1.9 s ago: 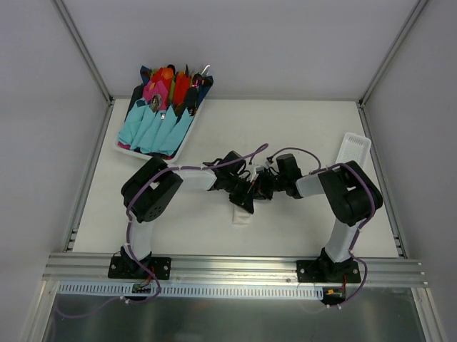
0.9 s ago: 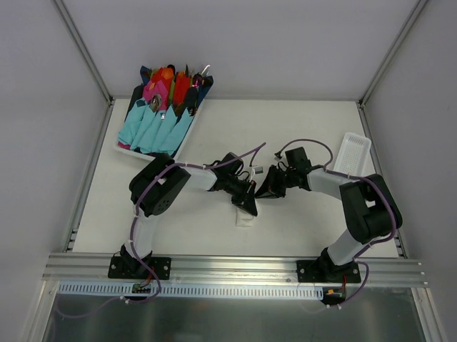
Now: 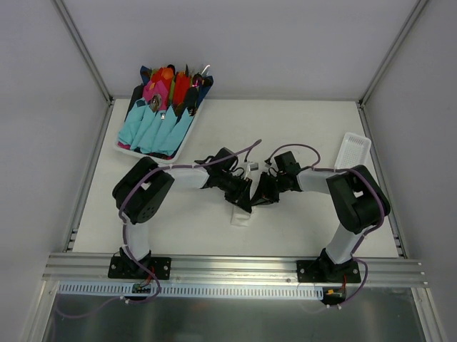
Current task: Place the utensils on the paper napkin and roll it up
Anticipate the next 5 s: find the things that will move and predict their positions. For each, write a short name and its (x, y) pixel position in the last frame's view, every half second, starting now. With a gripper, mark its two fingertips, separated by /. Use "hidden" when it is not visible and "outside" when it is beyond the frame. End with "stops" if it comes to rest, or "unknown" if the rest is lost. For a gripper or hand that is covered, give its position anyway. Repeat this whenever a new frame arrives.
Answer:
robot's left gripper: (249, 209)/(252, 211) (241, 190)/(242, 191) (246, 201)/(246, 201) (247, 205)/(248, 205) stops
robot's right gripper: (250, 204)/(251, 204) (250, 204)/(251, 204) (250, 204)/(251, 204) (253, 203)/(255, 204) (250, 198)/(252, 198) (250, 214)/(251, 215) (256, 217)/(259, 218) (238, 216)/(240, 216) (237, 220)/(238, 220) (246, 221)/(247, 222) (245, 214)/(247, 214)

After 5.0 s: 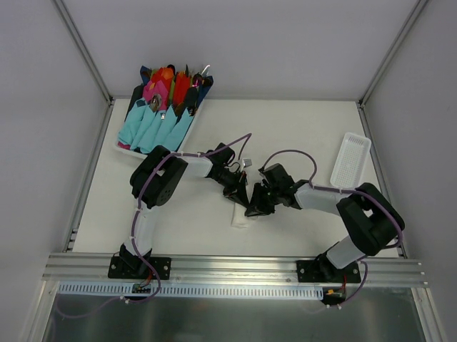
robot's left gripper: (247, 206)/(247, 206) (247, 199)/(247, 198) (245, 184)/(247, 184) (237, 192)/(238, 192) (244, 202)/(245, 202) (245, 204)/(246, 204) (246, 204)/(246, 204) (246, 204)/(246, 204) (246, 204)/(246, 204) (241, 199)/(244, 198) (225, 183)/(231, 184)
robot's right gripper: (246, 214)/(247, 214) (242, 213)/(243, 213) (241, 212)/(242, 212) (241, 212)/(242, 212) (242, 212)/(243, 213) (256, 202)/(260, 203) (253, 195)/(259, 198) (247, 191)/(254, 194) (246, 191)/(247, 191) (245, 191)/(245, 191) (247, 194)/(247, 194)

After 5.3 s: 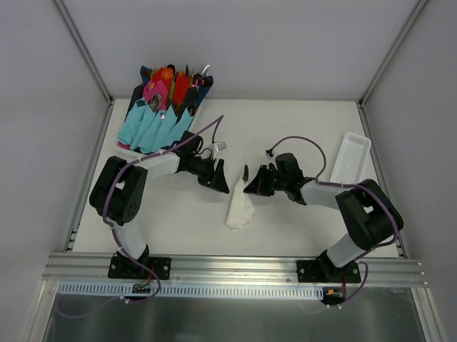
white napkin roll with utensils: (240, 199) (238, 197) (236, 197) (236, 197) (236, 193) (230, 170) (213, 152) stops
robot's left gripper: (224, 190)/(229, 191) (230, 191)/(235, 195) (236, 188)/(238, 192) (237, 193)/(238, 195) (238, 192)/(239, 192) (227, 165)/(228, 165) (211, 147)/(212, 148) stops
robot's right gripper: (245, 190)/(245, 190) (241, 188)/(241, 188) (239, 188)/(239, 188) (238, 187)/(238, 187) (238, 186)/(238, 186) (255, 156)/(259, 155) (245, 167)/(245, 167) (219, 158)/(227, 155) (217, 162)/(228, 157) (217, 164)/(232, 158) (215, 166)/(228, 160)

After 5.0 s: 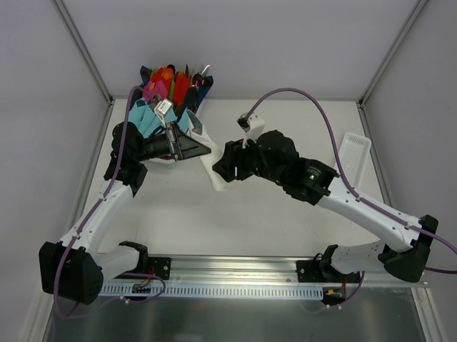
white napkin roll with utensils: (210, 152) (211, 152) (212, 152) (209, 140) (201, 131) (197, 134) (198, 136) (199, 134) (181, 119) (151, 111) (139, 114)
robot's left gripper: (210, 149)/(211, 149) (211, 148)/(211, 148) (211, 147)/(211, 147) (200, 145)/(204, 147) (202, 148)/(202, 149) (203, 143)/(202, 142) (203, 143)/(203, 143) (204, 142)/(204, 142) (188, 124)/(189, 125) (149, 114)/(150, 114) (136, 125)/(137, 125)
robot's right gripper: (214, 166)/(227, 160) (215, 165)/(223, 162) (216, 164)/(216, 164) (215, 153)/(215, 153) (205, 143)/(205, 143) (201, 150)/(201, 150) (200, 151)/(200, 151) (204, 156)/(207, 155) (229, 164)/(240, 163) (232, 168)/(245, 168) (232, 171)/(246, 172)

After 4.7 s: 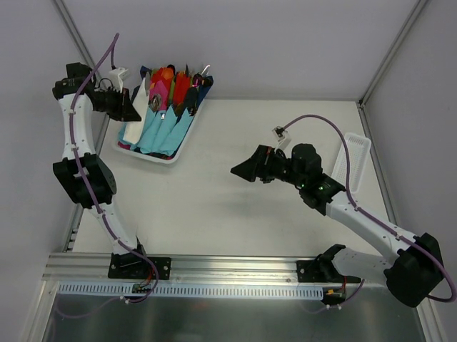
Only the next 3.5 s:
white napkin roll with utensils: (139, 110) (139, 117) (140, 122) stops
robot's left gripper: (140, 117)/(141, 118) (137, 125)/(138, 125) (141, 128)/(142, 128) (140, 127)/(144, 128) (131, 118)/(141, 121) (106, 104)/(128, 113) (145, 152)/(167, 163) (151, 168)/(172, 177)
robot's right gripper: (232, 169)/(245, 169) (232, 173)/(246, 174) (232, 175)/(246, 176) (232, 177)/(246, 178) (236, 176)/(249, 176) (251, 186)/(269, 183) (278, 192)/(302, 191) (280, 194)/(305, 193)

